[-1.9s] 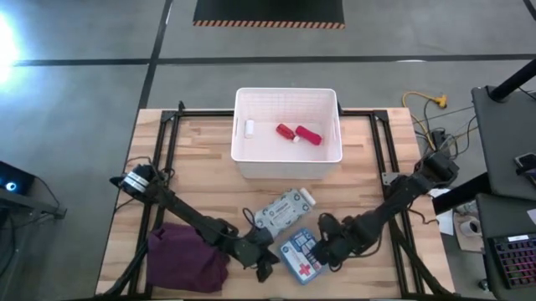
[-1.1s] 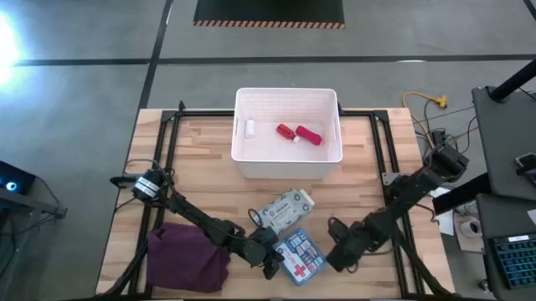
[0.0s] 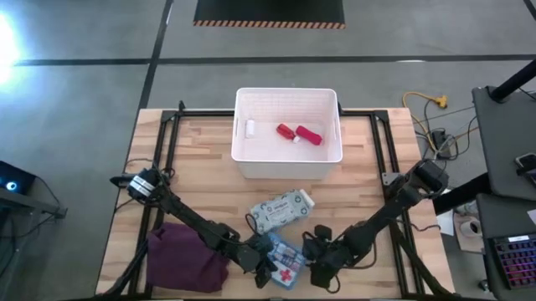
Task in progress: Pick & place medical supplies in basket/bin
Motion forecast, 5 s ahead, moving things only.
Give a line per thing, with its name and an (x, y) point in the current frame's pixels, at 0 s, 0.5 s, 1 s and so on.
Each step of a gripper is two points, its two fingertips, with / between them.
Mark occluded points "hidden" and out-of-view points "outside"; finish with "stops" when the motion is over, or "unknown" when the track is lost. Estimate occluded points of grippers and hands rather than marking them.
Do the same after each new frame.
blue first aid kit: (281, 261) (281, 260) (281, 251) (281, 242) (281, 233) (280, 233) (282, 230) (285, 229) (291, 232) (293, 239) (295, 235)
pale green patterned box: (280, 212) (279, 212) (280, 205) (281, 199) (282, 193) stops
robot's left gripper: (276, 265)/(276, 265) (277, 265)/(277, 265) (283, 246)/(283, 246) (282, 244)/(282, 244) (267, 249)/(268, 252) (257, 243)/(262, 251) (257, 244)/(262, 251) (259, 243)/(264, 250) (272, 251)/(275, 259) (285, 253)/(287, 262) (297, 243)/(299, 252)
robot's right gripper: (303, 263)/(305, 252) (299, 264)/(299, 252) (286, 251)/(288, 239) (315, 226)/(321, 216) (307, 242)/(313, 235) (311, 234)/(317, 228) (302, 230)/(308, 223) (298, 231)/(303, 225) (307, 231)/(313, 226) (306, 234)/(312, 229) (305, 243)/(311, 237)

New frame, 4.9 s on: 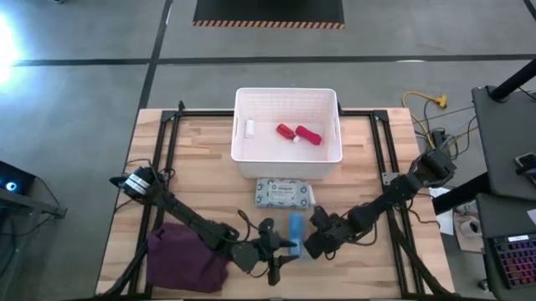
blue first aid kit: (296, 235) (293, 234) (293, 233) (297, 230) (297, 230) (297, 230) (297, 231) (297, 229) (296, 224) (302, 166) (289, 121)
robot's left gripper: (296, 245)/(298, 255) (296, 244)/(298, 254) (296, 241)/(299, 253) (295, 238)/(298, 250) (295, 239)/(298, 251) (295, 239)/(298, 251) (295, 240)/(298, 251) (293, 242)/(296, 254) (277, 233)/(280, 246) (241, 213)/(247, 224) (239, 216)/(244, 226)
robot's right gripper: (306, 241)/(312, 235) (302, 240)/(308, 234) (301, 239)/(307, 233) (316, 235)/(321, 228) (316, 223)/(313, 209) (311, 225)/(298, 212) (306, 233)/(291, 221) (304, 232)/(294, 224) (308, 230)/(303, 221) (309, 172)/(315, 165) (298, 109)/(304, 110)

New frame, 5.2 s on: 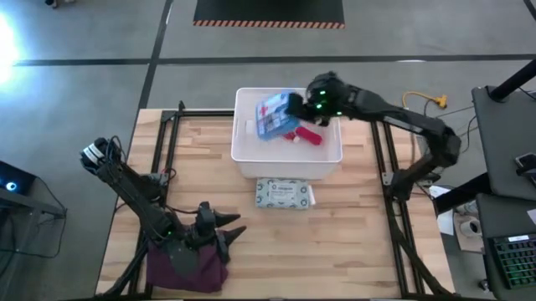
blue first aid kit: (278, 115) (265, 146) stops
pale green patterned box: (282, 193) (282, 193) (282, 193) (282, 193) (282, 193) (282, 193) (277, 194) (271, 195) (266, 193) stops
robot's left gripper: (240, 217)/(245, 226) (239, 216)/(244, 225) (237, 213)/(243, 222) (238, 209)/(244, 214) stops
robot's right gripper: (285, 113)/(293, 117) (283, 118)/(292, 119) (324, 190)/(330, 175) (312, 216)/(314, 203) (315, 206)/(325, 200) (313, 203)/(323, 200) (299, 204)/(310, 200) (301, 200)/(311, 199) (293, 195)/(302, 194) (293, 199)/(302, 198) (301, 206)/(303, 206)

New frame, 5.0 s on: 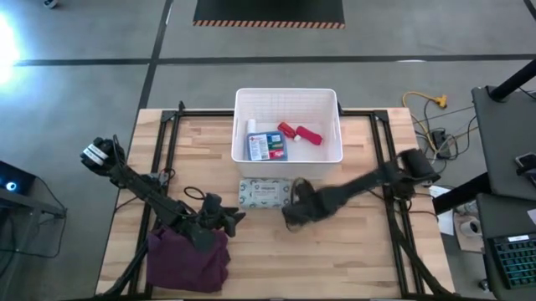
pale green patterned box: (265, 193) (265, 193) (265, 193) (265, 193) (265, 193) (265, 193) (273, 198) (276, 216) (277, 227) stops
white gauze roll: hidden hidden (275, 141) (264, 152) stops
robot's left gripper: (239, 210)/(245, 214) (239, 212)/(245, 216) (239, 205)/(245, 209) (229, 194)/(237, 196) (227, 198)/(233, 200) (229, 196)/(235, 199) (246, 199)/(251, 204) (265, 194)/(270, 202) (264, 200)/(267, 208) (261, 209)/(267, 219) (272, 219)/(278, 232)
robot's right gripper: (301, 206)/(303, 206) (285, 163)/(287, 162) (280, 130)/(291, 120) (292, 185)/(295, 170) (279, 199)/(282, 196) (280, 196)/(280, 196) (281, 206)/(281, 206) (289, 217)/(289, 217) (296, 223)/(296, 223) (289, 219)/(289, 219) (285, 215)/(285, 215)

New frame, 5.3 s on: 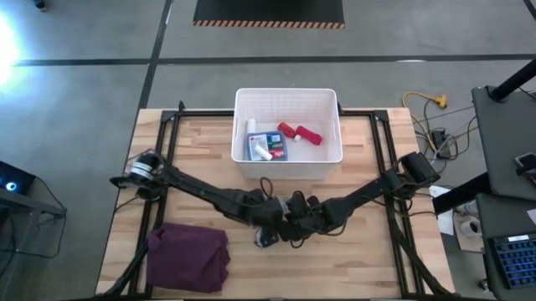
pale green patterned box: (274, 224) (269, 182) (264, 140) (269, 123) (291, 140) (309, 155) stops
white gauze roll: (264, 152) (264, 152) (264, 152) (261, 154) (254, 158) (248, 161) stops
robot's left gripper: (269, 213)/(275, 228) (262, 217)/(266, 226) (269, 177)/(275, 187) (264, 105)/(271, 108) (264, 98)/(273, 99) (262, 126)/(269, 133) (243, 156)/(245, 168) (224, 164)/(218, 174) (213, 171)/(206, 184) (209, 167)/(204, 180) (218, 173)/(216, 183)
robot's right gripper: (286, 215)/(286, 215) (286, 211)/(286, 211) (306, 188)/(306, 188) (309, 182)/(309, 182) (308, 185)/(308, 185) (316, 173)/(316, 173) (334, 187)/(334, 187) (360, 173)/(360, 173) (365, 177)/(365, 177) (352, 172)/(352, 172) (348, 165)/(348, 165)

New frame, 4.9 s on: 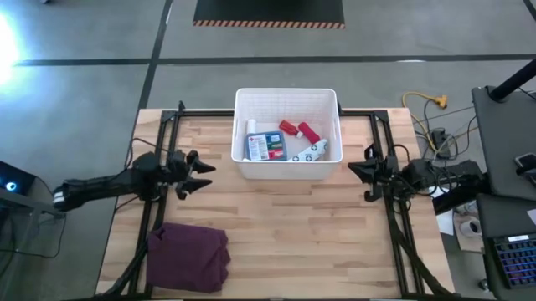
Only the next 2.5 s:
robot's left gripper: (217, 171)/(214, 182) (221, 177)/(220, 187) (221, 180)/(221, 190) stops
robot's right gripper: (348, 165)/(348, 165) (349, 159)/(349, 159) (348, 161)/(348, 161) (352, 187)/(352, 187) stops

